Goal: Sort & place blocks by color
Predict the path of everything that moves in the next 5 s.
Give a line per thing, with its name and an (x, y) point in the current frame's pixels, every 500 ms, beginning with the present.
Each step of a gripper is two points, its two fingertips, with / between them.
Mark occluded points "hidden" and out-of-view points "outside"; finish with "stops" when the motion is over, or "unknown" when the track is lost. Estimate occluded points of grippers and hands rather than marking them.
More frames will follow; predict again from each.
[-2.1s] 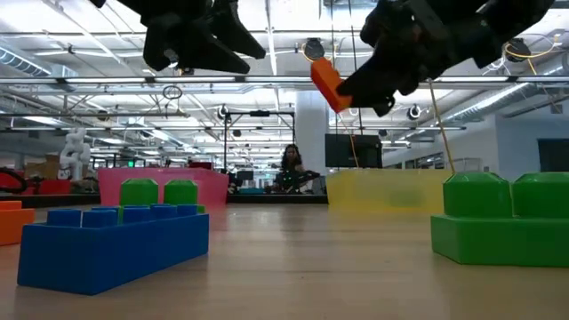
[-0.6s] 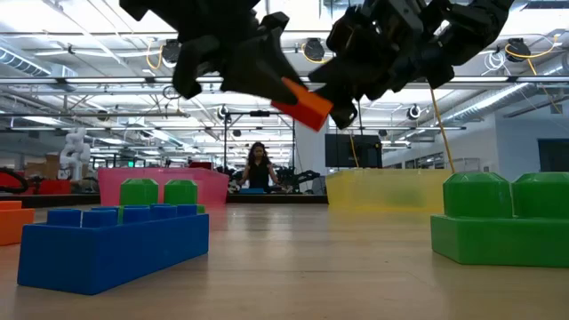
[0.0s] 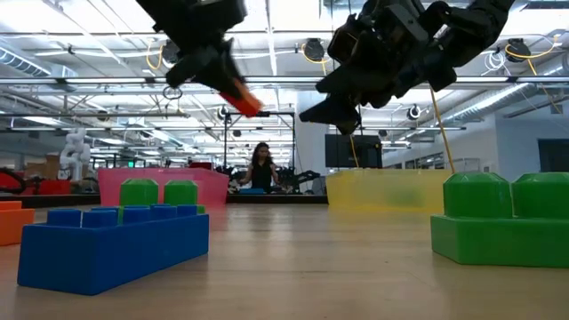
orange building block: (240, 97) (203, 132) (181, 154) hidden hidden hidden hidden hidden hidden hidden hidden
green building block: hidden hidden hidden hidden hidden hidden hidden hidden hidden (101, 138) (195, 78)
robot's left gripper: (244, 90)/(242, 96) (187, 120)/(189, 124) (184, 118)/(192, 131) (188, 119)/(190, 113) (168, 110)/(166, 95) (10, 120)/(18, 112) outside outside outside (115, 151)/(119, 150) (223, 73)/(230, 68)
robot's right gripper: (321, 92)/(309, 116) (326, 101)/(314, 125) (327, 102)/(315, 126) (332, 110)/(320, 133) (316, 89)/(303, 109) (290, 66)/(282, 81) (278, 57)/(275, 70) (280, 62)/(277, 77) (285, 72)/(281, 87) (287, 77)/(281, 87) (291, 76)/(283, 83)

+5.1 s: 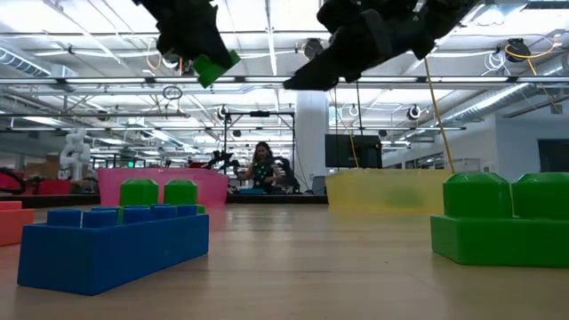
green building block: (214, 66) (229, 56) (252, 21) (264, 5) (292, 3) (298, 12) (303, 56) (339, 118) (357, 132) hidden hidden
robot's left gripper: (225, 72)/(232, 67) (239, 61)/(246, 56) (264, 28)/(271, 18) outside outside outside outside (218, 59)/(222, 47) (221, 106)/(227, 98) (207, 113)/(210, 99) (181, 112)/(182, 93)
robot's right gripper: (299, 77)/(291, 85) (317, 93)/(311, 98) (301, 56)/(296, 68) (298, 15)/(292, 33) outside/(291, 14) (296, 0)/(293, 10) (298, 65)/(298, 69) (339, 125)/(344, 124) (359, 137)/(365, 135) (355, 137)/(369, 135) (352, 135)/(366, 132)

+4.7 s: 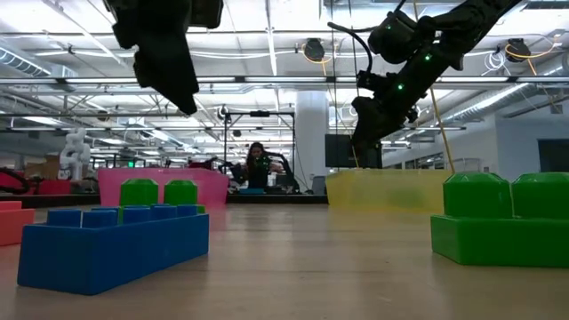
green building block: (160, 205) (160, 205) (167, 206) (175, 202) (180, 195) (184, 187) (239, 109) (272, 66) (274, 64) (283, 67) (322, 94)
robot's left gripper: (195, 112)/(196, 93) (170, 130)/(171, 116) (157, 206)/(154, 200) (175, 148)/(174, 123) (149, 234)/(145, 232) (189, 201)/(185, 204) (249, 103)/(251, 99) (277, 79)/(283, 73) (283, 71)/(289, 64) (282, 73)/(288, 66) (271, 85)/(277, 80)
robot's right gripper: (355, 137)/(369, 135) (349, 131)/(362, 130) (347, 130)/(361, 129) (347, 130)/(361, 128) (347, 130)/(361, 128) (338, 126)/(347, 128) (312, 60)/(306, 70) (303, 44)/(295, 56) (288, 50)/(283, 60) (290, 65)/(288, 68) (311, 86)/(310, 85)

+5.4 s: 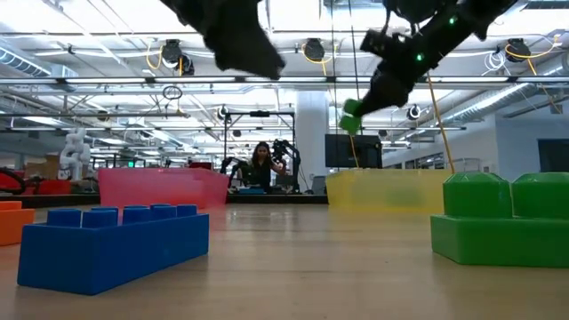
green building block: (353, 116) (374, 141) hidden hidden hidden hidden hidden hidden hidden hidden hidden
robot's left gripper: (280, 76)/(285, 66) outside outside outside (300, 5)/outside (268, 71)/(270, 55) (267, 99)/(267, 89) (256, 102)/(260, 82) (134, 124)/(135, 96) (17, 153)/(24, 136) outside
robot's right gripper: (357, 108)/(359, 104) (384, 139)/(387, 133) (375, 136)/(384, 126) (358, 124)/(367, 116) (354, 104)/(349, 114) (366, 5)/(341, 36) outside/(344, 35) (374, 5)/(347, 41) (405, 9)/(366, 47) (419, 13)/(378, 55) (441, 22)/(393, 60)

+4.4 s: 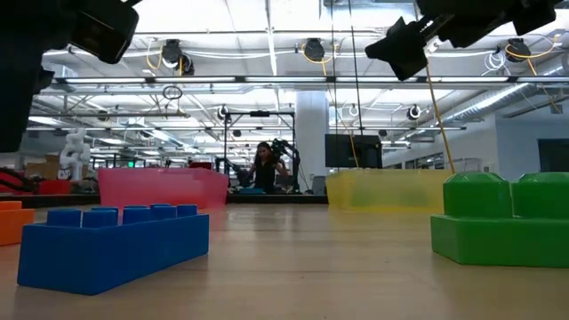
orange building block: (11, 223) (13, 225) (18, 226) (30, 217) (47, 213) (51, 214) (74, 202) (116, 172) (158, 140) (181, 142) hidden
robot's left gripper: (10, 151)/(16, 133) outside outside (43, 188)/(53, 196) (59, 169)/(73, 170) (53, 203)/(66, 211) (72, 219)/(84, 228) (126, 186)/(131, 191) (170, 136)/(177, 138) (186, 145)/(195, 148) (178, 162)/(197, 173)
robot's right gripper: (415, 12)/(374, 53) (442, 21)/(395, 60) (421, 31)/(380, 59) (400, 40)/(368, 65) (405, 48)/(373, 75) (406, 49)/(373, 74) (406, 49)/(373, 75) (405, 51)/(373, 75) (405, 52)/(373, 77) (397, 61)/(372, 86) (396, 79)/(371, 100)

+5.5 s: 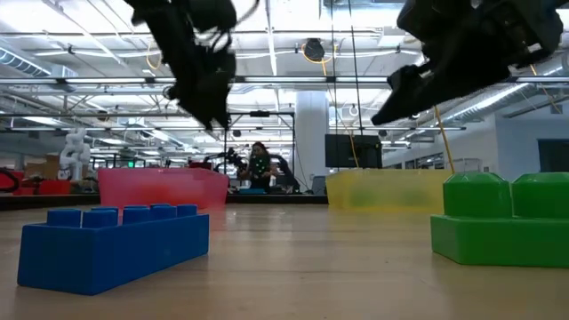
robot's left gripper: (212, 133)/(227, 134) (250, 78)/(255, 60) (261, 55)/(266, 21) (242, 58)/(241, 20) (219, 97)/(212, 75) (224, 141)/(223, 133) (228, 137)/(230, 131) (230, 135)/(232, 130) (235, 133)/(238, 127) stops
robot's right gripper: (407, 106)/(379, 118) (504, 113)/(434, 118) (549, 141)/(464, 137) outside/(485, 194) (554, 236)/(473, 220) (542, 218)/(507, 213) outside outside outside outside outside

